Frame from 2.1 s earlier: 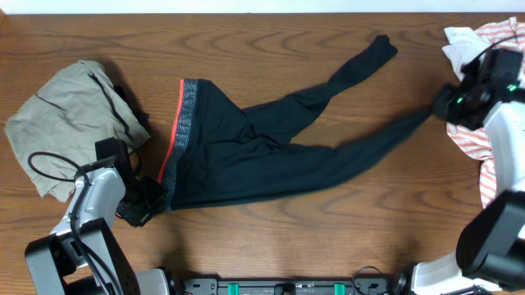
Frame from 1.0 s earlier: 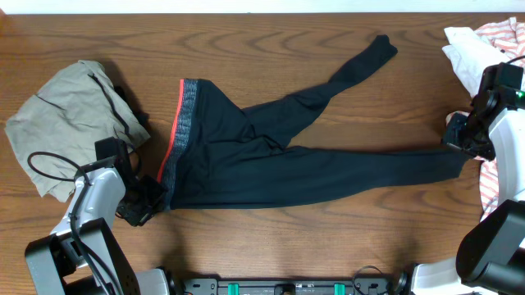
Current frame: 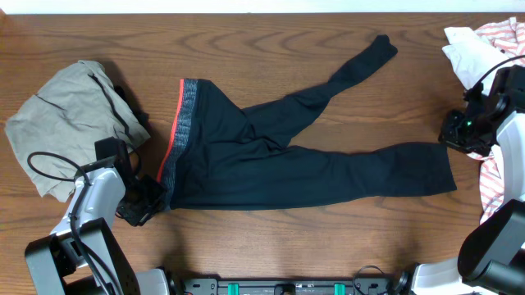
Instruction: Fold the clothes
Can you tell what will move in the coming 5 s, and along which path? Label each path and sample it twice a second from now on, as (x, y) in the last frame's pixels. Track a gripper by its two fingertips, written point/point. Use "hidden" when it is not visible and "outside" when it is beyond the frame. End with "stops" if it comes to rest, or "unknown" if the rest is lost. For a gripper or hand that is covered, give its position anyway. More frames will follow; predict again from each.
black leggings with red-trimmed waistband: (274, 153) (274, 153) (274, 153) (274, 153) (274, 152) (273, 148) (272, 147) (272, 147) (274, 146) (277, 145) (281, 145)
robot's left gripper: (159, 209)/(160, 209) (147, 211)/(166, 192) (143, 151)/(152, 145) (181, 103)/(191, 101) (191, 102)/(200, 101) (186, 90)/(195, 88) (182, 92)/(191, 91) stops
robot's right gripper: (442, 140)/(443, 140) (433, 148)/(435, 149) (430, 142)/(432, 143) (407, 106)/(428, 112) (400, 78)/(422, 80) (395, 60)/(424, 61) (375, 63)/(405, 63) (368, 61)/(389, 59) (398, 73)/(398, 73) (414, 77)/(414, 77) (436, 91)/(443, 94)

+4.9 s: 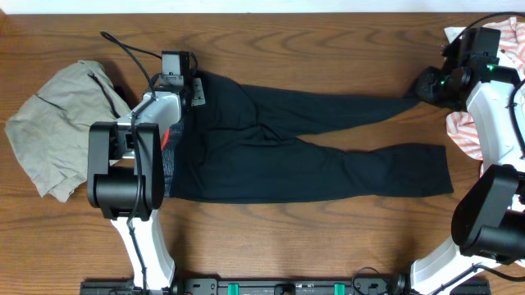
robot's left gripper: (184, 93)/(193, 91) (184, 94)/(193, 93) (184, 94)/(193, 93) (184, 94)/(193, 93) (184, 94)/(193, 93) (184, 94)/(193, 93) (183, 94)/(195, 92) (178, 101)/(198, 99) (159, 129)/(195, 124) (160, 191)/(196, 181) (157, 209)/(189, 190)
robot's right gripper: (427, 92)/(427, 92) (453, 91)/(484, 107) (445, 86)/(466, 93) (429, 92)/(447, 97) (437, 83)/(437, 83) (435, 75)/(450, 80) (428, 78)/(453, 87) (439, 67)/(481, 79) (422, 116)/(462, 130) (411, 150)/(448, 168) (411, 158)/(446, 178)

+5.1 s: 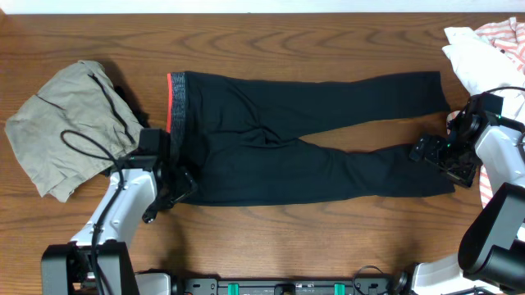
robot's left gripper: (156, 210)/(187, 189) (166, 204)/(183, 186) (175, 196)/(178, 193) (175, 202)/(177, 200) (175, 202)/(177, 199) (175, 201)/(177, 199) (175, 201)/(177, 199) (175, 201)/(177, 199) (168, 188)/(169, 187) (159, 179)/(159, 179) (146, 163)/(147, 162)
robot's right gripper: (411, 158)/(446, 178) (411, 157)/(446, 178) (411, 158)/(446, 178) (413, 165)/(449, 185) (421, 174)/(455, 197) (429, 174)/(459, 197) (435, 172)/(455, 189) (445, 180)/(445, 180) (440, 191)/(440, 191) (454, 180)/(454, 180) (469, 165)/(469, 165)

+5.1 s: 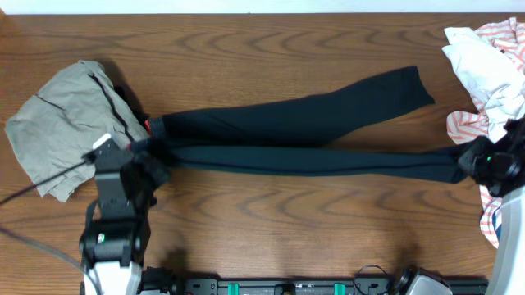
black leggings with red-trimmed waistband: (294, 138) (288, 129) (284, 127) (281, 125) (279, 123) stops
robot's left gripper: (146, 155)/(147, 154) (156, 133)/(156, 132) (158, 120)/(159, 119) (159, 107)/(160, 107) (162, 106)/(163, 106) (164, 104)/(165, 104) (155, 111)/(171, 98) (165, 113)/(178, 103) (177, 124)/(187, 117) (178, 131)/(188, 124) (178, 131)/(188, 124)
robot's right gripper: (470, 159)/(470, 159) (447, 135)/(447, 135) (430, 120)/(430, 120) (432, 110)/(432, 110) (428, 101)/(428, 101) (427, 95)/(427, 95) (427, 96)/(427, 96) (426, 97)/(426, 97) (422, 95)/(422, 95) (414, 77)/(423, 84) (420, 99)/(430, 107)

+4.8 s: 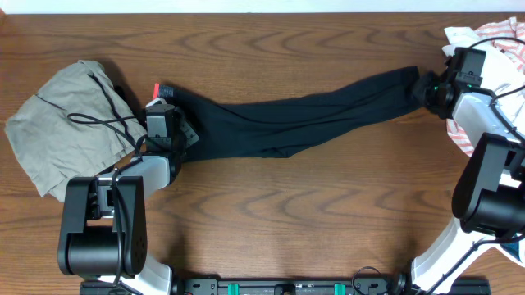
black leggings with red-trimmed waistband: (276, 121) (276, 121) (275, 121) (276, 128) (278, 135) (279, 141) stops
robot's left gripper: (178, 130)/(188, 123) (178, 131)/(188, 124) (178, 131)/(188, 124) (177, 132)/(188, 125) (169, 132)/(179, 125) (164, 127)/(174, 120) (183, 122)/(192, 116) (195, 130)/(204, 124) (190, 137)/(200, 131) stops
robot's right gripper: (414, 87)/(423, 95) (425, 94)/(435, 100) (408, 92)/(414, 95) (419, 121)/(422, 122) (430, 143)/(432, 144) (425, 162)/(438, 169) (421, 122)/(439, 126) (303, 116)/(317, 102) (242, 145)/(255, 122) (241, 144)/(253, 127) (239, 148)/(250, 133)

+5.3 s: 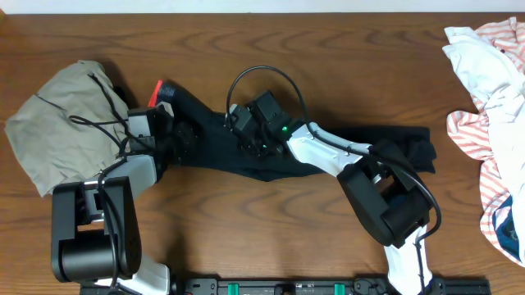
robot's right gripper: (240, 146)/(245, 140) (248, 132)/(248, 132) (263, 110)/(289, 91) (285, 127)/(305, 112) (301, 135)/(319, 122) (308, 139)/(309, 138) (321, 112)/(337, 104) (337, 137)/(357, 128) (346, 141)/(347, 140) (359, 117)/(367, 114) (375, 130)/(392, 126)

